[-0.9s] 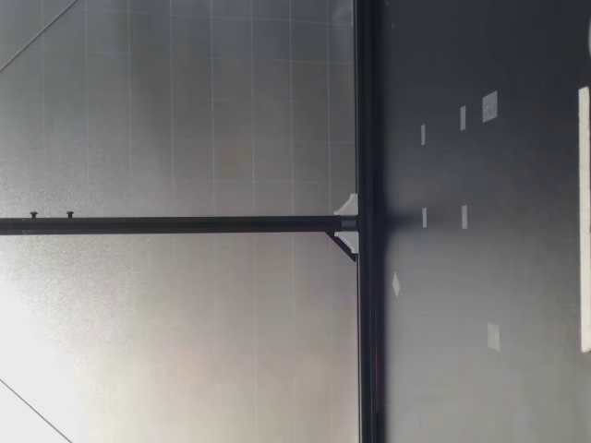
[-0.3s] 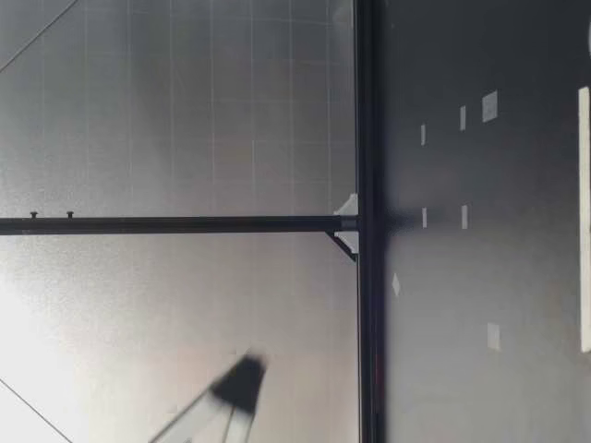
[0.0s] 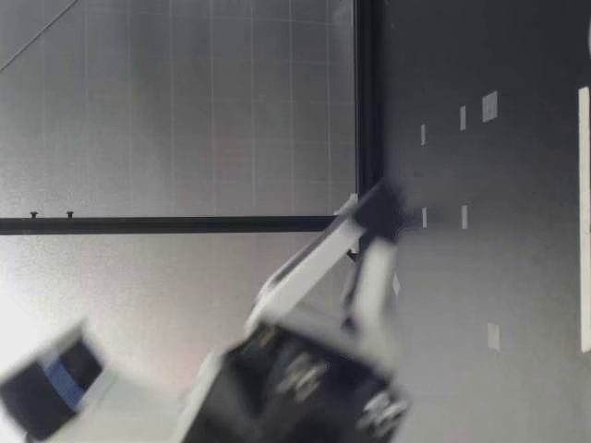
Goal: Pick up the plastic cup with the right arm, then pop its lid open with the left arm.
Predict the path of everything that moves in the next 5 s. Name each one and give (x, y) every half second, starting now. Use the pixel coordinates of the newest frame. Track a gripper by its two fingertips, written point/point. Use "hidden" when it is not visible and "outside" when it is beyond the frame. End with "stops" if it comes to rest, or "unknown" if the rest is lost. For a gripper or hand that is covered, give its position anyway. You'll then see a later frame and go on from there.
clear plastic lid: (589, 39) (589, 39) (589, 39) (589, 39) (589, 39) (589, 39) (589, 41) (554, 56) (463, 87) (372, 117) (327, 138)
left gripper: (393, 187)/(388, 184) (498, 138)/(490, 137) (549, 113)/(541, 113) (572, 83)/(566, 84) (589, 58)/(586, 61) (589, 56)/(589, 59) (589, 56)/(589, 59) (541, 73)/(560, 75) (416, 110)/(483, 111) (292, 147)/(406, 147) (216, 170)/(360, 172)

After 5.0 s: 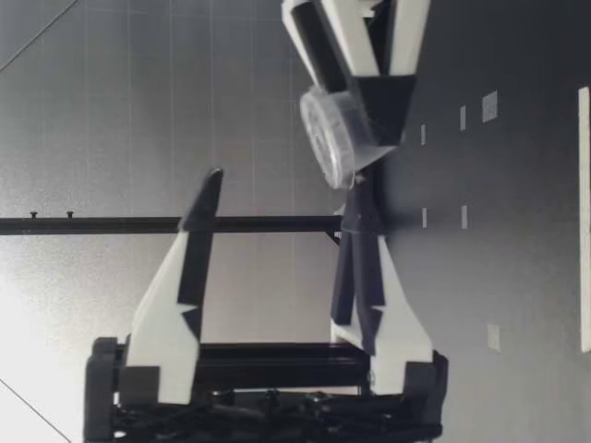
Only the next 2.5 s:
clear plastic cup: (356, 131) (474, 98) (236, 48) (222, 48) (232, 50) (232, 50)
clear plastic lid: (327, 138) (499, 169) (525, 203) stops
left gripper: (216, 170)/(360, 172) (201, 174)/(338, 179) (248, 189)/(286, 197) (235, 258)/(242, 246) stops
right gripper: (387, 144)/(360, 146) (520, 105)/(485, 111) (261, 65)/(270, 78) (247, 65)/(255, 85) (258, 66)/(265, 87) (258, 66)/(265, 87)

